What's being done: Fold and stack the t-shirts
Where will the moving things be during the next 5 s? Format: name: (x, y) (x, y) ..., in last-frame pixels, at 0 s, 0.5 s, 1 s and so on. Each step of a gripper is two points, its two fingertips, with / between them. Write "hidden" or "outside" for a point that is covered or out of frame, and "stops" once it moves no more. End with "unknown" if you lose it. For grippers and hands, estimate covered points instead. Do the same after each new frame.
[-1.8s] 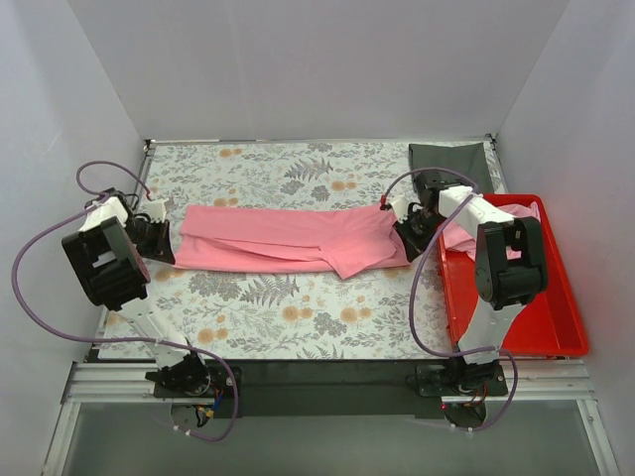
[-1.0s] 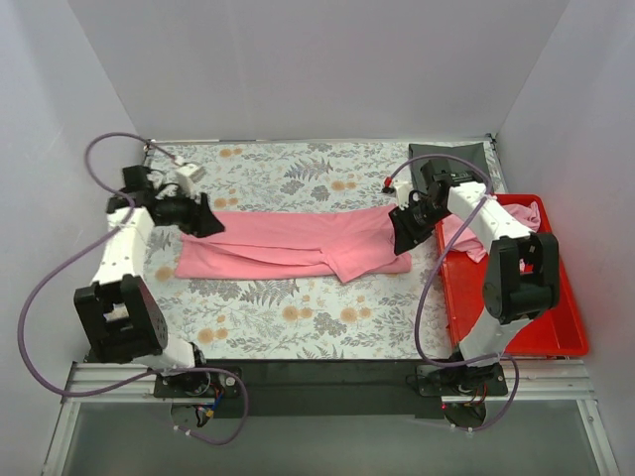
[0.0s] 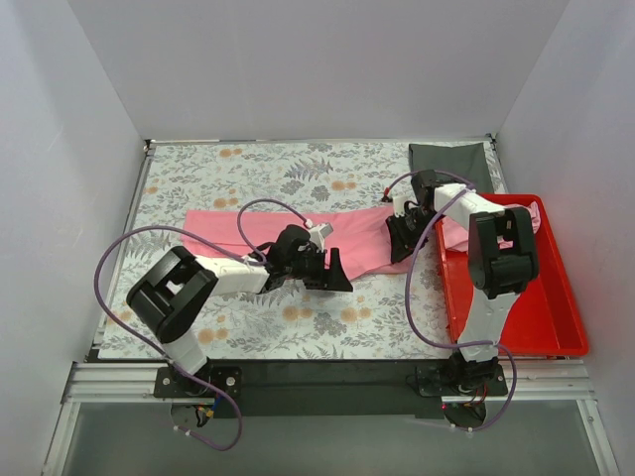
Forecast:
bright pink t-shirt: (296, 244) (296, 244) (296, 244) (296, 244) (296, 244) (296, 244) (296, 244) (296, 244) (296, 244) (287, 239) (283, 231)
robot's left gripper: (337, 287)/(352, 288) (344, 283)/(352, 281) (352, 274)/(354, 273) (341, 245)/(342, 244) (335, 219)/(336, 219) (331, 227)/(332, 227) (324, 239)/(325, 238) (298, 240)/(303, 239) (237, 257)/(242, 256) (218, 266)/(223, 265) (219, 249)/(225, 250)
robot's right gripper: (392, 262)/(397, 260) (395, 260)/(395, 260) (389, 255)/(389, 255) (384, 225)/(384, 225) (379, 213)/(379, 213) (379, 222)/(379, 222) (383, 243)/(383, 243) (389, 242)/(393, 241) (392, 258)/(395, 256) (390, 228)/(391, 227) (377, 178)/(381, 175)

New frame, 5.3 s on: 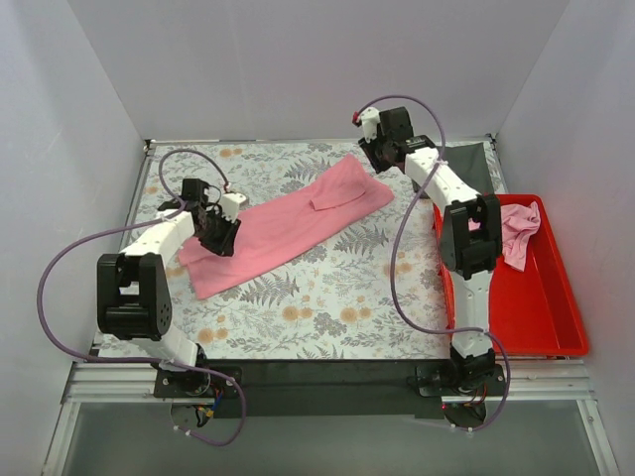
bright pink t-shirt: (283, 227) (289, 238) (290, 254) (290, 258) (292, 248) (295, 238) (299, 241) (314, 250) stops
robot's left gripper: (228, 251)/(232, 254) (231, 273)/(235, 277) (301, 305)/(304, 311) (283, 240)/(288, 242) (264, 233)/(269, 232) (285, 271)/(289, 274) (302, 309)/(305, 312) (338, 314)/(342, 319) (289, 266)/(298, 298) (285, 298)/(284, 333) (279, 328)/(275, 348)
robot's right gripper: (373, 165)/(379, 161) (377, 164)/(384, 160) (383, 193)/(386, 191) (354, 219)/(354, 219) (345, 191)/(345, 191) (331, 178)/(333, 176) (342, 156)/(347, 153) (366, 176)/(371, 174) (362, 234)/(373, 206) (357, 322)/(347, 293) (347, 342)/(341, 328)

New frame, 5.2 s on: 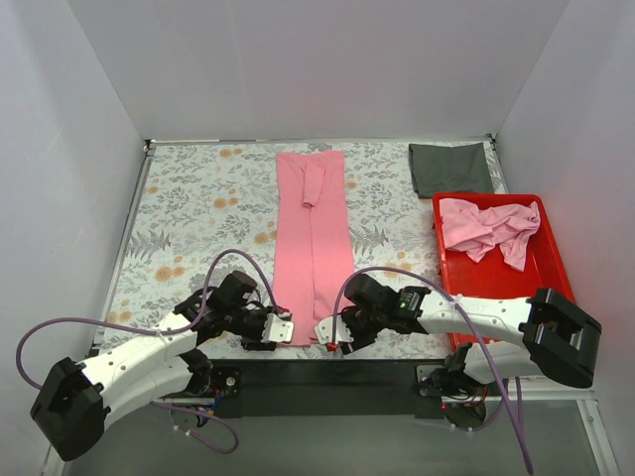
bright pink t-shirt: (314, 250) (314, 250) (314, 250) (314, 245) (314, 229) (314, 215) (313, 211) stops
robot's left gripper: (281, 330)/(277, 347) (282, 335)/(278, 350) (285, 336)/(284, 338) (289, 322)/(289, 325) (285, 277)/(285, 279) (283, 224)/(284, 227) (284, 209)/(285, 211) (284, 205)/(285, 210) (269, 195)/(273, 205) (286, 255)/(289, 266) (283, 262)/(286, 272)
robot's right gripper: (346, 343)/(340, 329) (345, 340)/(342, 331) (340, 332)/(340, 332) (345, 326)/(345, 326) (339, 265)/(339, 265) (337, 217)/(337, 217) (335, 209)/(335, 209) (335, 206)/(335, 202) (345, 203)/(345, 194) (344, 257)/(343, 252) (348, 265)/(347, 259)

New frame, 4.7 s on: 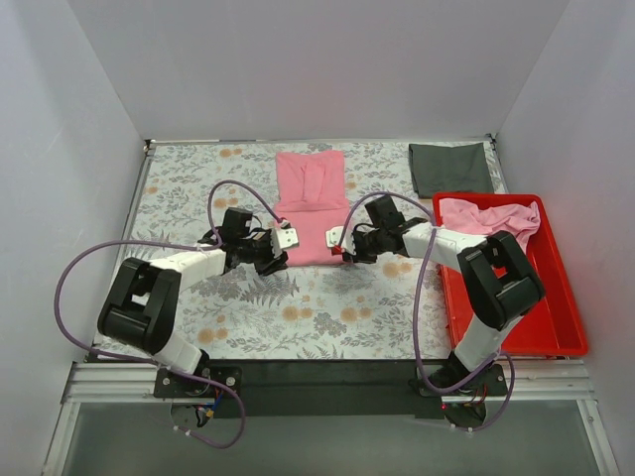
bright pink t-shirt: (313, 209) (313, 209) (312, 206) (311, 209) (313, 266) (314, 275) (310, 266) (310, 260) stops
robot's left gripper: (285, 257)/(288, 267) (284, 262)/(286, 271) (284, 257)/(284, 259) (284, 242)/(284, 243) (280, 288)/(280, 290) (275, 261)/(275, 263) (274, 234)/(274, 236) (275, 226)/(275, 227) (276, 223)/(276, 225) (258, 227)/(265, 230) (270, 279)/(276, 275)
robot's right gripper: (345, 261)/(345, 256) (348, 265)/(347, 259) (349, 259)/(349, 259) (351, 240)/(351, 240) (359, 289)/(359, 289) (354, 263)/(354, 263) (349, 235)/(349, 235) (346, 229)/(346, 229) (345, 225)/(345, 223) (365, 213)/(369, 203) (351, 277)/(356, 273)

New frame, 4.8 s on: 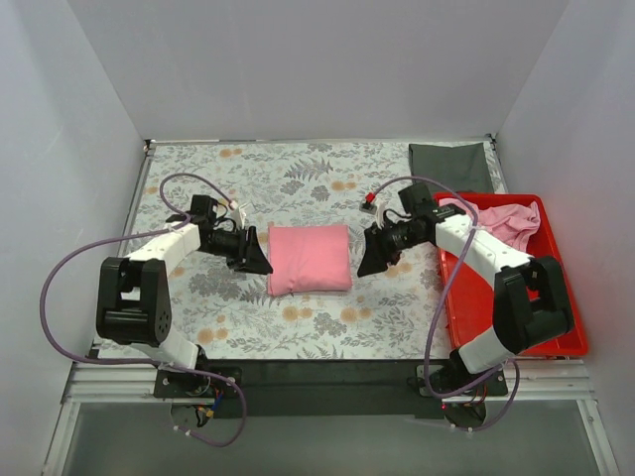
bright pink t-shirt: (310, 259) (308, 255) (309, 240) stops
robot's left gripper: (267, 272)/(273, 270) (272, 278)/(278, 274) (277, 257)/(282, 252) (272, 260)/(277, 256) (273, 270)/(278, 265) (273, 273)/(278, 269) (277, 274)/(281, 270) (278, 273)/(279, 271) (272, 270)/(273, 270) (267, 269)/(270, 268) (272, 248)/(276, 246)
robot's right gripper: (357, 273)/(362, 267) (341, 265)/(345, 263) (338, 246)/(344, 244) (344, 246)/(355, 242) (344, 262)/(354, 261) (342, 266)/(350, 265) (345, 265)/(347, 265) (345, 265)/(345, 265) (347, 265)/(347, 265) (347, 266)/(347, 266) (347, 257)/(349, 256)

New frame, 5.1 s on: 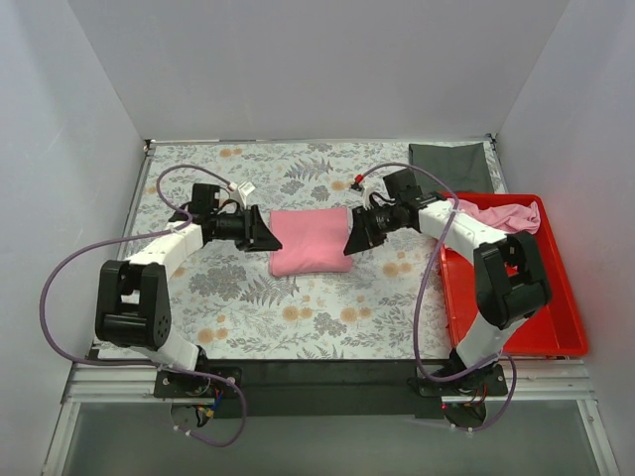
bright pink t-shirt: (311, 241) (311, 241) (311, 241) (311, 241) (311, 241) (311, 241) (311, 241) (311, 241) (312, 238) (313, 236) (320, 229)
robot's left gripper: (278, 248)/(283, 246) (293, 273)/(296, 270) (294, 230)/(297, 227) (294, 228)/(298, 222) (285, 195)/(292, 194) (334, 249)/(338, 265) (347, 262)/(348, 278) (349, 263)/(349, 266) (352, 251)/(353, 254) (352, 249)/(353, 251) (340, 240)/(345, 252)
robot's right gripper: (343, 253)/(345, 252) (335, 274)/(336, 274) (323, 230)/(327, 230) (324, 221)/(328, 222) (340, 201)/(349, 202) (366, 210)/(381, 215) (366, 214)/(381, 222) (359, 227)/(375, 239) (343, 234)/(355, 247) (331, 228)/(337, 238) (337, 218)/(337, 218)

